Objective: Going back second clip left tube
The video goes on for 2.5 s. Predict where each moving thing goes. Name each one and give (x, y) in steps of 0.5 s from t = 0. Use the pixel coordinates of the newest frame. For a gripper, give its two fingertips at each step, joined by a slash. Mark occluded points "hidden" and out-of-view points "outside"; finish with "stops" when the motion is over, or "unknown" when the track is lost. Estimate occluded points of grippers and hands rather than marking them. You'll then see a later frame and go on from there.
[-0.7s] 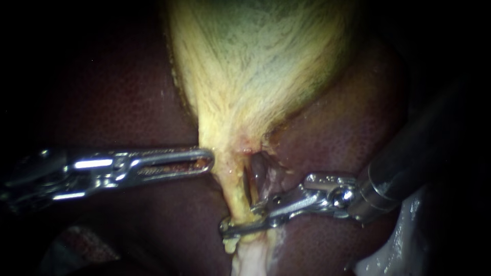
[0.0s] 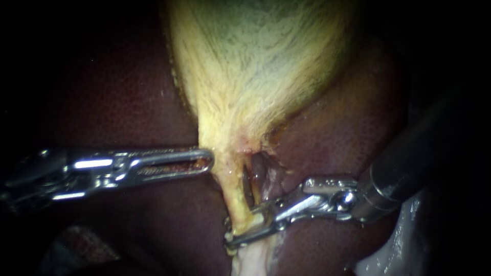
white surgical clip: (242, 232) (240, 226) (238, 221) (236, 217) stops
yellowish duct tube: (236, 201) (236, 200) (236, 198) (237, 197) (241, 196) (244, 194)
left gripper: (213, 156)/(213, 163) (212, 156)/(212, 163) (211, 156)/(211, 163) (213, 156)/(213, 163) (224, 152)/(224, 159) (234, 149)/(235, 155)
right gripper: (227, 235)/(229, 247) (245, 213)/(249, 236) (263, 190)/(269, 226) (280, 171)/(288, 216) (291, 164)/(299, 211) (302, 158)/(310, 206)

